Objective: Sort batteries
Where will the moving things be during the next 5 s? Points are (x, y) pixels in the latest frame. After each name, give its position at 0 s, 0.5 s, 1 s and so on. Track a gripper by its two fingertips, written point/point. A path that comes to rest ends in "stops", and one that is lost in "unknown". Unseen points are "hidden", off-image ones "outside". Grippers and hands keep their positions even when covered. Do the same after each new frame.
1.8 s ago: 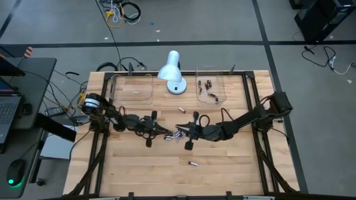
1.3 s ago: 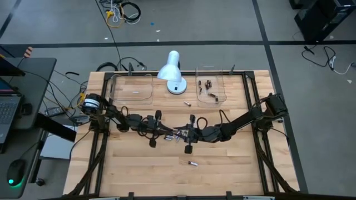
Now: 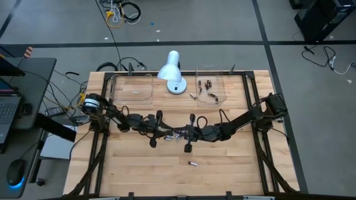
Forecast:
robot's left gripper: (174, 129)/(173, 133) (170, 127)/(170, 132) (166, 127)/(166, 132) (166, 127)/(166, 131) (166, 128)/(166, 132) (165, 132)/(164, 137) (166, 129)/(166, 133) stops
robot's right gripper: (173, 130)/(173, 129) (186, 111)/(187, 110) (209, 97)/(210, 96) (208, 99)/(209, 98) (204, 99)/(206, 98) (197, 100)/(199, 99) (195, 103)/(197, 102) stops

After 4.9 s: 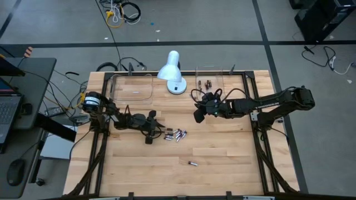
robot's right gripper: (195, 105)/(197, 103) (195, 105)/(197, 104) (195, 105)/(197, 104) (195, 105)/(197, 104) (195, 105)/(197, 104) (195, 105)/(197, 104) (195, 105)/(197, 104) (195, 105)/(197, 104) (195, 106)/(196, 105) (193, 108)/(194, 107) (184, 125)/(184, 122)

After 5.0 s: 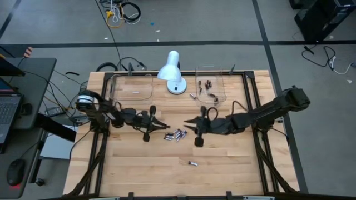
black and copper battery: (167, 127) (170, 127) (170, 127) (170, 127) (178, 116) hidden hidden hidden (212, 87) stops
black and copper battery: (169, 134) (169, 134) (169, 134) (169, 134) (169, 134) (169, 134) (169, 134) (169, 134) (169, 134) (169, 132) (166, 127)
robot's left gripper: (167, 125)/(166, 126) (169, 125)/(169, 127) (170, 127)/(170, 128) (171, 126)/(170, 130) (173, 126)/(171, 133) (171, 130)/(169, 136) (171, 128)/(170, 134) (171, 128)/(170, 134) (171, 127)/(170, 133) (166, 135)/(164, 141) (167, 128)/(166, 134)
robot's right gripper: (184, 125)/(184, 122) (171, 129)/(172, 124) (168, 130)/(169, 124) (168, 128)/(169, 126) (172, 121)/(173, 120) (196, 97)/(197, 96) (211, 99)/(212, 98) (211, 100)/(212, 99) (210, 98)/(213, 97) (208, 98)/(212, 96) (203, 100)/(207, 98)

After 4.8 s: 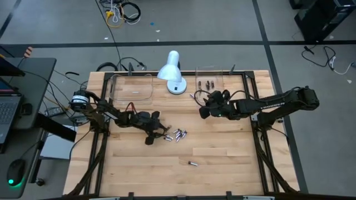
black and copper battery: (168, 128) (164, 124) (156, 117) (149, 111) (146, 108) stops
robot's left gripper: (167, 129)/(165, 135) (166, 124)/(165, 130) (160, 124)/(161, 129) (145, 130)/(147, 135) (145, 120)/(145, 126) (143, 109)/(145, 115) stops

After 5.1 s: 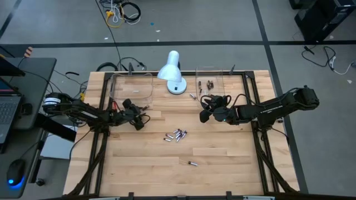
black and copper battery: (146, 108) (146, 108) (147, 108) (148, 109) (153, 109) (158, 109) (164, 110) (169, 110) hidden hidden hidden
robot's left gripper: (143, 108)/(146, 113) (143, 109)/(145, 113) (143, 110)/(144, 112) (146, 115)/(146, 116) (148, 116)/(148, 117) (154, 114)/(154, 115) (156, 118)/(157, 119) (156, 120)/(157, 121) (156, 122)/(156, 124) (146, 116)/(146, 117) (146, 116)/(147, 118)
robot's right gripper: (201, 103)/(204, 100) (201, 102)/(204, 100) (201, 103)/(204, 100) (201, 103)/(204, 100) (199, 104)/(202, 102) (195, 107)/(197, 105) (194, 110)/(196, 107) (186, 112)/(187, 110) (175, 112)/(178, 110) (175, 111)/(177, 110) (181, 113)/(182, 112)

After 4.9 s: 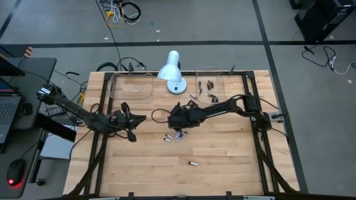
robot's right gripper: (181, 112)/(182, 111) (181, 112)/(182, 111) (186, 114)/(189, 112) (191, 123)/(195, 120) (197, 116)/(201, 113) (195, 117)/(200, 115) (194, 116)/(198, 114) (190, 114)/(195, 112) (190, 113)/(194, 111) (191, 113)/(192, 112) (189, 120)/(190, 119)

